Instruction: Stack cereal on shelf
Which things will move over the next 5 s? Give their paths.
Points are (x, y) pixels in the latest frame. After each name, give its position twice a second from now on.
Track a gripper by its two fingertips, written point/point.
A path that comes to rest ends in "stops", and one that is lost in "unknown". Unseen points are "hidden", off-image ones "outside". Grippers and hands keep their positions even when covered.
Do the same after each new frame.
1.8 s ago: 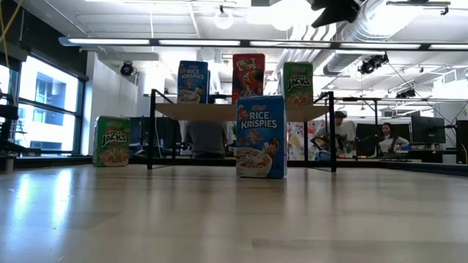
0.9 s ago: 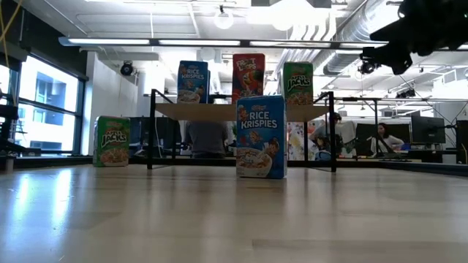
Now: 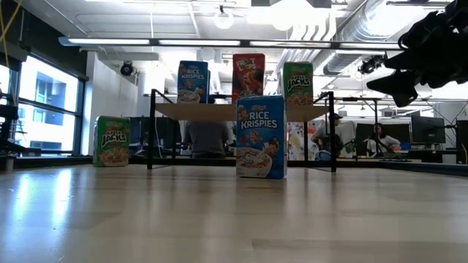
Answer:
blue Rice Krispies box: (261, 137) (261, 137) (261, 137) (261, 137) (261, 137) (261, 137) (261, 137) (261, 137) (261, 136) (260, 136) (250, 135)
robot's left gripper: outside outside outside outside (200, 3)/outside (233, 35)/(229, 24) (259, 63)/(256, 52) (268, 90)/(267, 84) (269, 111)/(268, 108) (263, 117)/(261, 115) (258, 116)/(256, 114)

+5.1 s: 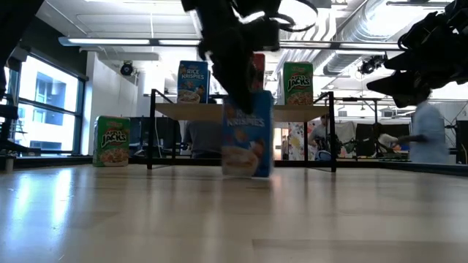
blue Rice Krispies box: (248, 134) (203, 79) (190, 63) (187, 67) (188, 73) (189, 76) stops
robot's left gripper: (252, 114)/(250, 113) (208, 65)/(204, 61) (190, 47)/(188, 44) (190, 56)/(188, 54) (188, 59)/(187, 58) (190, 65)/(188, 63) (190, 66)/(188, 64) (192, 68)/(190, 66) (191, 67)/(189, 66) (184, 55)/(184, 52) (150, 50)/(154, 47)

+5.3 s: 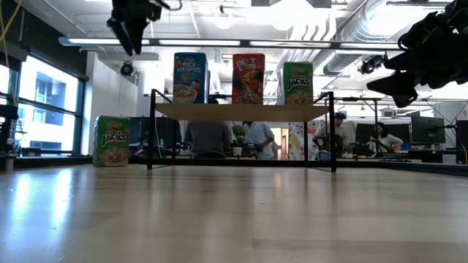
green Apple Jacks box: (111, 141) (111, 141) (111, 141) (111, 139) (110, 136) (109, 134) (98, 102) (105, 93) (153, 93) (199, 102) (213, 125)
robot's left gripper: (130, 55)/(137, 54) (116, 88)/(127, 85) (109, 114)/(123, 111) (104, 126)/(117, 125) (105, 129)/(112, 128) (101, 122)/(106, 120) (91, 92)/(91, 88) (100, 83)/(95, 76) (145, 84)/(142, 77) (192, 90)/(192, 84) (209, 110)/(209, 107)

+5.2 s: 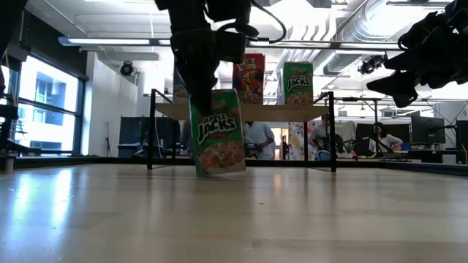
robot's left gripper: (209, 117)/(208, 114) (210, 121)/(209, 116) (209, 103)/(209, 94) (217, 39)/(222, 19) outside outside outside outside outside outside outside
robot's right gripper: (383, 67)/(367, 87) (383, 66)/(367, 87) (383, 66)/(367, 87) (383, 69)/(366, 89) (382, 70)/(366, 90) (374, 73)/(362, 91) (369, 52)/(360, 79) outside/(364, 5) outside outside outside/(242, 22)

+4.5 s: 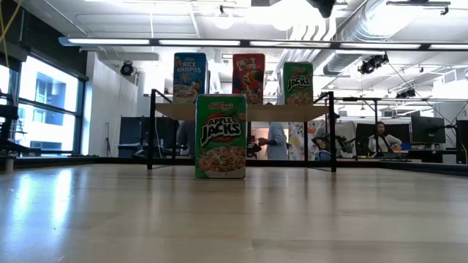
green Apple Jacks box: (221, 136) (221, 136) (221, 136) (221, 136) (221, 136) (219, 133) (228, 85) (274, 54) (302, 52) (314, 60) (307, 47)
robot's right gripper: outside outside/(244, 18) (223, 48)/(231, 66) (221, 89)/(230, 101) (227, 100)/(236, 110) (228, 100)/(233, 108) (234, 56)/(238, 67) (285, 26)/(286, 36) (313, 27)/(313, 35) (318, 39)/(317, 45) (312, 24)/(311, 30)

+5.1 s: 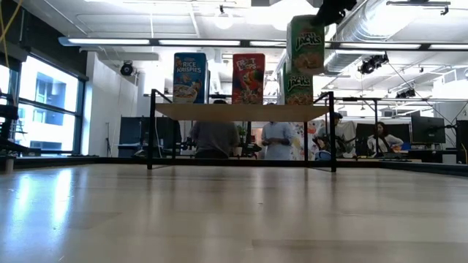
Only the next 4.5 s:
green Apple Jacks box: (306, 45) (302, 62) (300, 75) (299, 79) stops
robot's right gripper: (312, 24)/(310, 30) (308, 49)/(307, 54) (305, 55)/(305, 59) (304, 62)/(305, 66) (307, 63)/(307, 67) (307, 63)/(307, 68) (308, 60)/(309, 66) (318, 25)/(318, 37) outside outside/(342, 16)

